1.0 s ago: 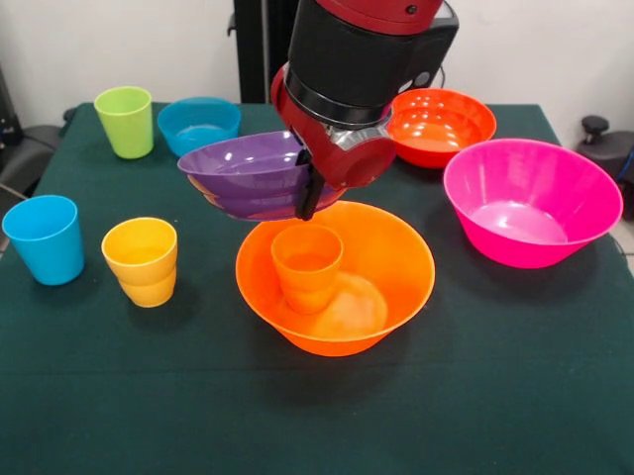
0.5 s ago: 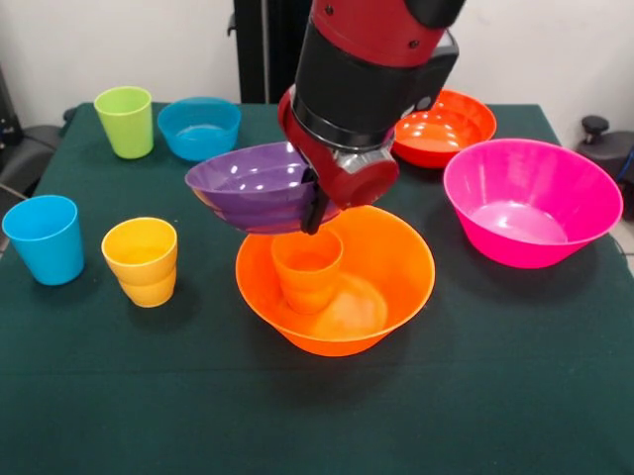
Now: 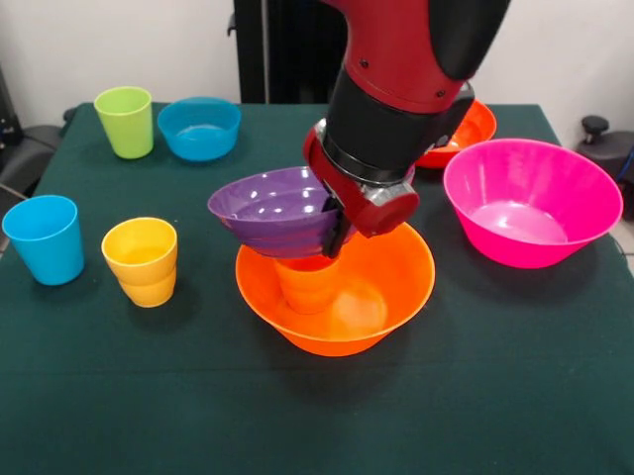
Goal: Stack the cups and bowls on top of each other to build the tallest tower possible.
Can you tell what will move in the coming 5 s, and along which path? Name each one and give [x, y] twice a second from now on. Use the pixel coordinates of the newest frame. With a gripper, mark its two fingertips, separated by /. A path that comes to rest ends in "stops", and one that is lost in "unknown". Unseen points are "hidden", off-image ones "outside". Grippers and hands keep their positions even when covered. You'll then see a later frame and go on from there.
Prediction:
purple bowl: [287, 212] [301, 214] [294, 212] [287, 207] [280, 202] [275, 208] [277, 209] [278, 209] [280, 209] [286, 210] [287, 210]
large orange bowl: [335, 278] [335, 278] [335, 278] [331, 276] [325, 269] [325, 259] [327, 258] [329, 257] [330, 258] stops
orange cup: [307, 268] [307, 268] [306, 268] [303, 266] [298, 259] [298, 256] [300, 255] stops
gripper: [320, 250]/[320, 250] [340, 253]/[340, 253] [338, 253]/[338, 253] [323, 249]/[323, 249] [314, 245]/[314, 245] [318, 260]/[318, 260] [322, 262]/[322, 262] [326, 260]/[326, 260] [327, 260]/[327, 260] [348, 275]/[322, 246] [357, 275]/[330, 246]

